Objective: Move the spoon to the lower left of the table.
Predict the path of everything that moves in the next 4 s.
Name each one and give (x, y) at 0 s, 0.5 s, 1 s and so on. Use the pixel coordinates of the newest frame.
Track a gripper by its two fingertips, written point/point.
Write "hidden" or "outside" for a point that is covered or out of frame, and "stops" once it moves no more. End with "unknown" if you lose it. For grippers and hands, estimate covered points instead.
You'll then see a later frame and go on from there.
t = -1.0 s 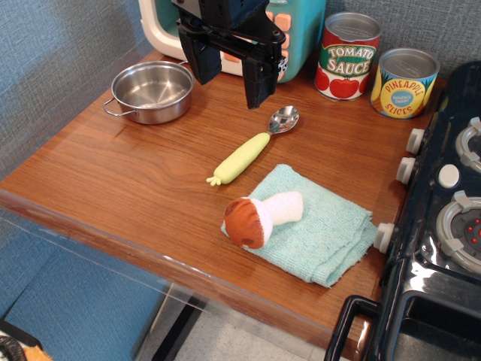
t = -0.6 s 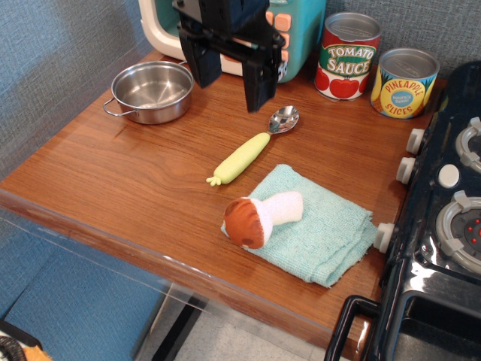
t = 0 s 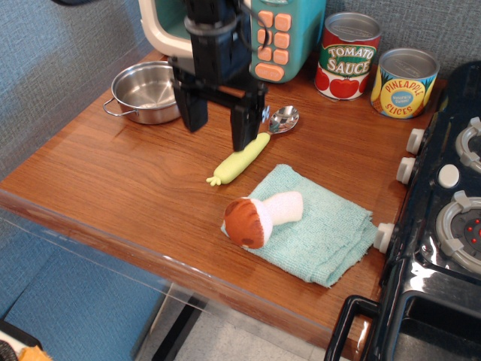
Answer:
spoon with yellow-green handle: (253, 147) (253, 147) (254, 147) (258, 147) (206, 138) (140, 127) (100, 125) (98, 139) (96, 153)
black robot gripper: (194, 131)/(240, 150) (201, 149)/(246, 169) (222, 153)/(261, 172) (233, 163)/(260, 177) (180, 153)/(204, 166) (111, 139)/(134, 152) (68, 137)/(92, 149) (67, 151)/(89, 164) (65, 165)/(87, 179)

